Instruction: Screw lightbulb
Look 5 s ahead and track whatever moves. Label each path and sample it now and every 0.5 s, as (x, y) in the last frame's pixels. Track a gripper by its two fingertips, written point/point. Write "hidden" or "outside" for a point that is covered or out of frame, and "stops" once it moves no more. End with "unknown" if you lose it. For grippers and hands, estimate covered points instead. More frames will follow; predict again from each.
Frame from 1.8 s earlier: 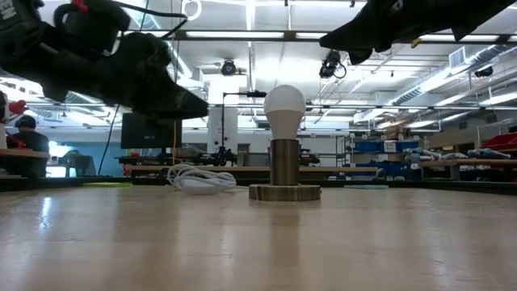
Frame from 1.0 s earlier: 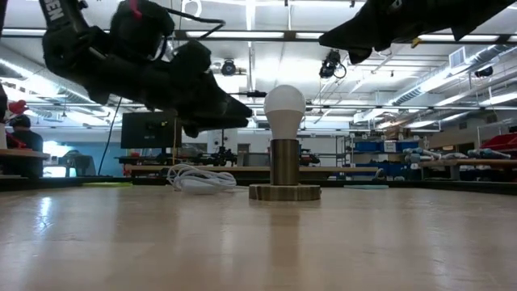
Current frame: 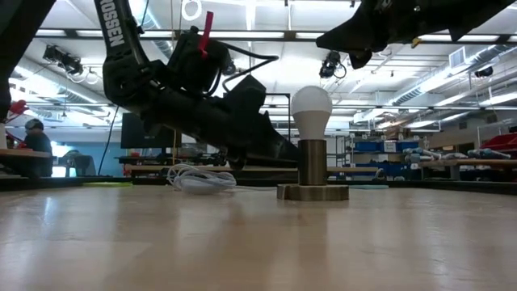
white lightbulb: (311, 112) (311, 112) (312, 112) (311, 109) (316, 115) (317, 116) (318, 117) (316, 118) (316, 118) (320, 119) (324, 121)
brass lamp base with socket: (313, 174) (313, 174) (313, 174) (312, 172) (317, 174) (318, 174) (319, 174) (318, 174) (317, 174) (320, 174) (326, 174)
white coiled power cord: (204, 180) (204, 180) (204, 180) (208, 180) (212, 180) (213, 180) (213, 180) (213, 180) (218, 180) stops
robot's left gripper: (298, 162)/(304, 155) (297, 163)/(303, 156) (296, 162)/(303, 156) (302, 157)/(308, 152) (301, 164)/(307, 160) (288, 170)/(299, 167) (293, 169)/(304, 165) (302, 161)/(312, 159) (308, 160)/(317, 157) (312, 157)/(321, 153) (309, 165)/(317, 163)
robot's right gripper: (316, 43)/(316, 43) (342, 111)/(342, 111) (332, 160)/(332, 160) (317, 174)/(317, 174) (325, 169)/(325, 169) (332, 169)/(332, 169) (333, 171)/(333, 171) (332, 172)/(332, 172) (329, 168)/(329, 168) (320, 157)/(320, 157) (338, 162)/(338, 162)

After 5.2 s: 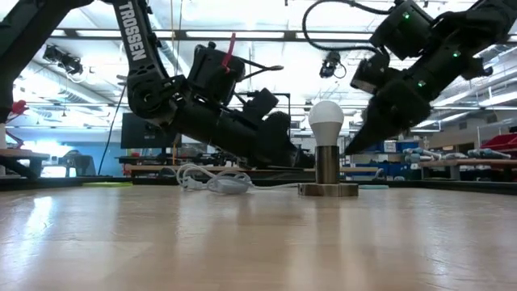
white lightbulb: (326, 122) (319, 122) (312, 122) (309, 123) (300, 121) (300, 116) (287, 94) (286, 93) (286, 91) (289, 88) (289, 86)
brass lamp base with socket: (328, 175) (320, 175) (313, 175) (310, 175) (299, 174) (292, 171) (268, 148) (258, 144) (258, 142) (260, 141) (262, 139)
white coiled power cord: (217, 180) (217, 180) (216, 180) (216, 180) (215, 180) (214, 180) (207, 179) (202, 179) stops
robot's left gripper: (305, 165)/(314, 163) (300, 164)/(311, 160) (298, 163)/(315, 158) (297, 166)/(314, 162) (298, 166)/(311, 165) (297, 159)/(304, 160) (270, 138)/(272, 141) (268, 128)/(270, 133) stops
robot's right gripper: (345, 154)/(345, 154) (333, 170)/(333, 170) (322, 170)/(322, 170) (323, 164)/(323, 164) (315, 161)/(315, 161) (325, 131)/(325, 131) (326, 70)/(326, 77) (299, 62)/(300, 77) (286, 77)/(291, 89) (288, 81)/(290, 88) (297, 86)/(286, 82)

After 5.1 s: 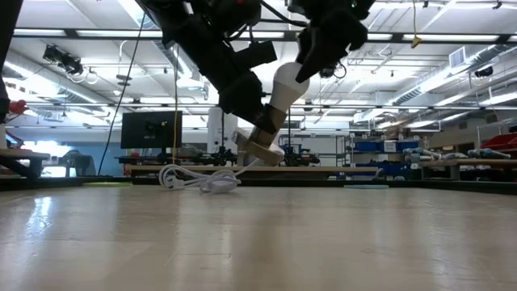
robot's right gripper: (297, 82)/(289, 80) (287, 65)/(300, 86) (281, 74)/(292, 90) (293, 80)/(282, 80) (284, 46)/(295, 65) (279, 85)/(289, 97) (282, 94)/(280, 97) (302, 103)/(284, 89) (322, 99)/(311, 101) (319, 102)/(314, 108) (300, 77)/(303, 88)

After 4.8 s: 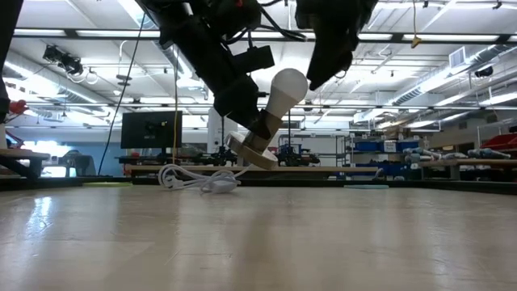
white lightbulb: (287, 92) (287, 91) (288, 90) (293, 84) (298, 76) (298, 76) (297, 75) (297, 77) stops
brass lamp base with socket: (255, 144) (256, 143) (258, 141) (264, 136) (270, 128) (270, 127) (270, 126) (269, 128) (268, 130) stops
robot's left gripper: (266, 131)/(268, 135) (267, 131)/(269, 134) (269, 129)/(272, 132) (273, 126)/(276, 129) (280, 117)/(284, 118) (280, 117)/(283, 119) (280, 116)/(283, 118) (278, 120)/(281, 121) stops
robot's right gripper: (308, 79)/(310, 89) (288, 70)/(295, 85) (285, 71)/(294, 86) (285, 68)/(293, 84) (284, 69)/(292, 85) (292, 75)/(286, 79) (298, 70)/(289, 68) (287, 52)/(298, 70) (285, 78)/(295, 91) (297, 84)/(283, 81) (295, 71)/(302, 82)

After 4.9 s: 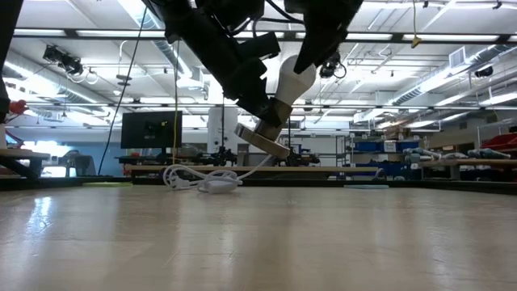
robot's right gripper: (296, 74)/(297, 80) (284, 78)/(298, 94) (299, 89)/(285, 85) (316, 91)/(305, 88) (337, 117)/(330, 116) (316, 135)/(313, 137) (327, 102)/(326, 110) (316, 70)/(317, 82) (311, 58)/(312, 72) (298, 61)/(302, 84) (287, 81)/(292, 99)

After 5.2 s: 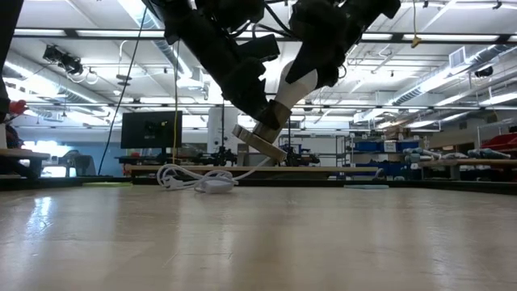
robot's right gripper: (287, 81)/(290, 97) (294, 81)/(282, 80) (296, 50)/(305, 70) (287, 70)/(294, 87) (298, 80)/(286, 79) (293, 44)/(302, 60) (283, 70)/(295, 87) (291, 77)/(289, 83) (298, 80)/(283, 76) (292, 63)/(292, 72) (281, 75)/(296, 93)

